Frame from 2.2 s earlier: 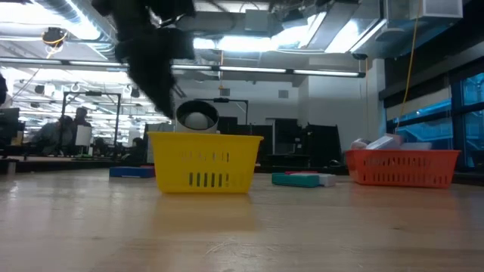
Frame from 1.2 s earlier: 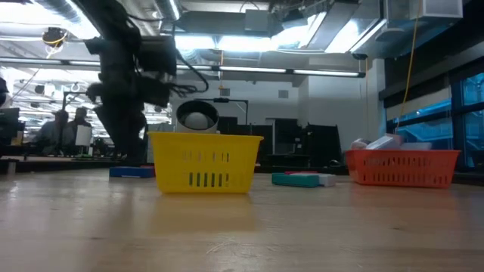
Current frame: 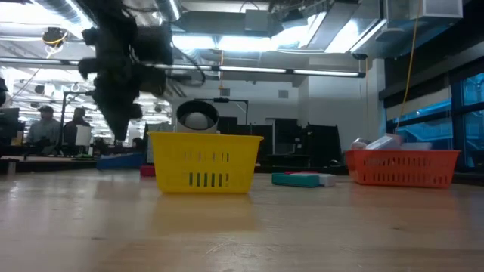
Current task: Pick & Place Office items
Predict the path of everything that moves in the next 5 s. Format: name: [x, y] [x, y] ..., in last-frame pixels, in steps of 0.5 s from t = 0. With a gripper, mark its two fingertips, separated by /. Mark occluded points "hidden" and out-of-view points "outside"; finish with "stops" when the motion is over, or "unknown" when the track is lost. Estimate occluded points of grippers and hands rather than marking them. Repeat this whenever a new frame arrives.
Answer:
blue box: [121, 161] [119, 167] [117, 172] [116, 175] [124, 169] [174, 101] [203, 108] [200, 165] [194, 172] stops
robot's left gripper: [121, 141]/[121, 141] [118, 133]/[113, 128] [129, 155]/[113, 156] [130, 170]/[115, 173] [127, 178]/[117, 181] [173, 108]/[167, 100] [208, 105]/[202, 97] [173, 120]/[172, 119] [137, 137]/[145, 134] [146, 131]/[139, 126] [156, 134]/[129, 140]

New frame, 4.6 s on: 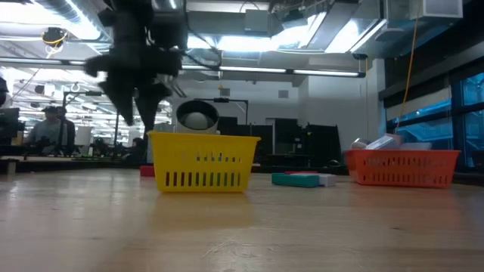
red box: [154, 171] [154, 171] [154, 171] [154, 171] [154, 171] [154, 170] [154, 168] [154, 167] [183, 108] [198, 121] [208, 156]
robot's left gripper: [148, 129]/[133, 125] [147, 142]/[120, 146] [174, 139]/[147, 146] [168, 149]/[139, 153] [165, 158]/[137, 161] [164, 166]/[137, 169] [158, 171]/[137, 172] [155, 170]/[140, 171] [197, 112]/[183, 113] [215, 101]/[202, 100] [223, 101]/[211, 94]

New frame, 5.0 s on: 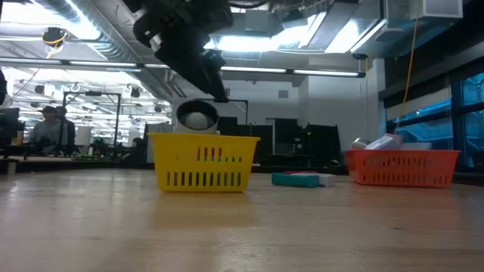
white box: [314, 180] [314, 180] [314, 180] [314, 180] [314, 180] [314, 180] [314, 180] [311, 180] [285, 148] [226, 66] [218, 101]
teal box: [295, 180] [295, 180] [295, 180] [295, 180] [301, 165] [278, 180] stops
robot's left gripper: [223, 101]/[211, 94] [206, 15]/[198, 2] outside outside outside outside outside outside outside outside outside
robot's right gripper: outside [357, 65]/[375, 72] [322, 144]/[340, 145] [311, 165]/[333, 164] [315, 181]/[334, 177] [298, 164]/[318, 163] [308, 177]/[327, 173] [310, 187]/[323, 185] [298, 165]/[310, 166] [221, 68]/[236, 84] [213, 91]/[232, 106]

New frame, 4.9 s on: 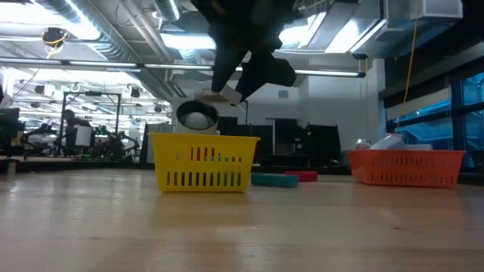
white box: [219, 95] [217, 125] [215, 156] [215, 162] stops
teal box: [275, 180] [275, 180] [275, 180] [275, 180] [275, 180] [273, 179] [273, 166] [262, 110] [224, 109] [218, 140] [219, 152]
robot's right gripper: [215, 93]/[232, 105] [267, 117]/[281, 121] [287, 144]/[299, 148] [275, 159]/[291, 162] [280, 176]/[294, 177] [284, 187]/[295, 186] [287, 186]/[294, 186] [276, 103]/[286, 114] [233, 112]/[248, 125] [213, 96]/[237, 116] [257, 126]/[284, 132]

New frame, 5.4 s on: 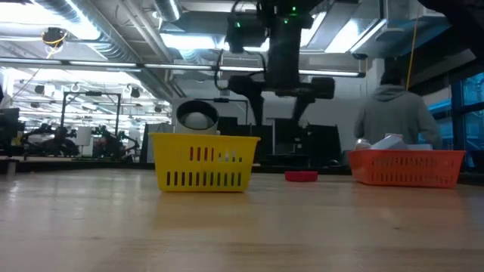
red rounded case: [301, 176] [301, 176] [301, 176] [301, 176] [301, 176] [300, 176] [286, 147] [249, 94] [194, 128] [183, 158] [183, 159]
robot's right gripper: [262, 133]/[292, 136] [283, 153]/[311, 150] [270, 161]/[296, 161] [281, 173]/[309, 173] [286, 185]/[314, 189] [292, 186]/[313, 189] [276, 174]/[294, 177] [234, 97]/[258, 107] [182, 107]/[213, 124] [271, 92]/[307, 98] outside

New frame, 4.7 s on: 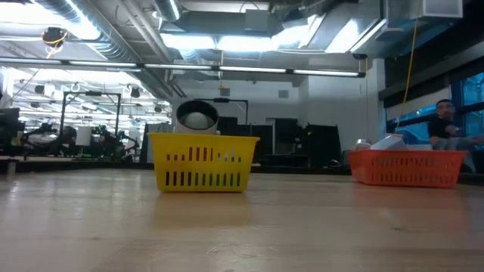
robot's left gripper: outside [138, 9]/outside [134, 42]/[128, 30] [137, 74]/[134, 69] stops
robot's right gripper: [287, 13]/[318, 30] outside outside outside/[418, 5] [393, 38]/[398, 70] [362, 59]/[355, 85] [393, 98]/[377, 116] [418, 40]/[389, 64] stops

